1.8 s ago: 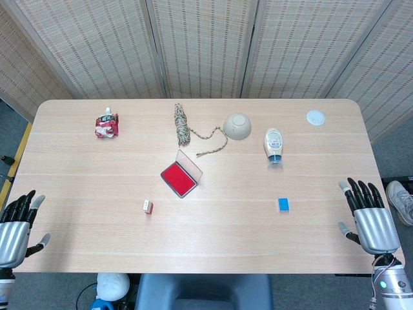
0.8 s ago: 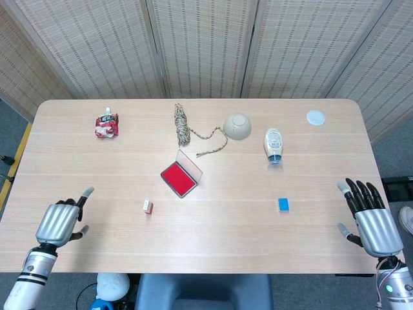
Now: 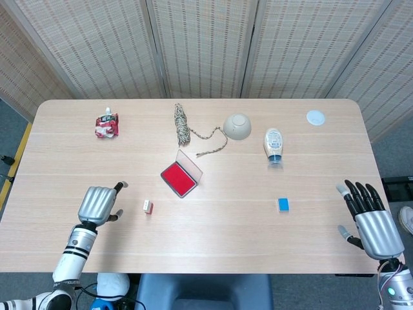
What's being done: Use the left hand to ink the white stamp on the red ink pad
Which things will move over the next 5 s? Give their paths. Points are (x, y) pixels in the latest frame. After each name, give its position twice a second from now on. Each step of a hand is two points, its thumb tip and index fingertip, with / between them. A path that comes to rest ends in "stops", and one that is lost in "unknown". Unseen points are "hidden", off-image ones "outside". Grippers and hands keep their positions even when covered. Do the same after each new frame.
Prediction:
left robot hand: (121, 211)/(127, 185) (127, 212)/(133, 188) (135, 214)/(141, 192) (139, 214)/(144, 194) (141, 213)/(145, 196) (145, 214)/(150, 198) (144, 213)/(149, 197) (144, 212)/(147, 199) stops
right robot hand: (340, 227)/(338, 187) (341, 227)/(339, 187) (341, 228)/(340, 187) (343, 228)/(343, 187) (347, 227)/(349, 186) (367, 223)/(378, 180) (379, 226)/(395, 182) (379, 228)/(396, 184) (377, 228)/(393, 184) stops

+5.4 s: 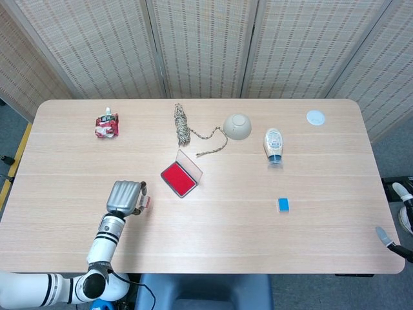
small white stamp with red base: (145, 201) (158, 194) (163, 178) (170, 171) (175, 174) (176, 176) (177, 177) (175, 179) (165, 182) (151, 189) (146, 194)
left robot hand: (142, 207)/(145, 195) (155, 200)/(158, 187) (161, 185)/(164, 172) (168, 178)/(172, 165) (172, 181)/(177, 168) (174, 182)/(178, 169) (174, 183)/(179, 170) (172, 185)/(177, 172) (162, 189)/(166, 176) (148, 195)/(151, 182) (143, 200)/(146, 187)
right robot hand: (378, 229)/(395, 185) (381, 224)/(400, 180) (395, 215)/(412, 173) outside outside outside outside outside outside outside (399, 217)/(412, 175)

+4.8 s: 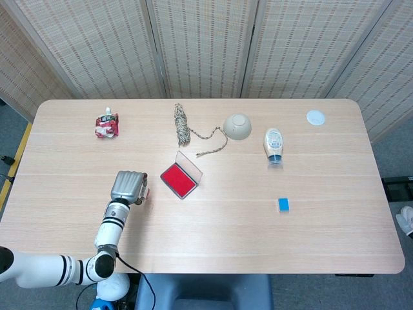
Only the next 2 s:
left robot hand: (142, 199)/(145, 186) (145, 201)/(148, 189) (144, 203)/(148, 191) (145, 205)/(152, 180) (136, 201)/(138, 160)

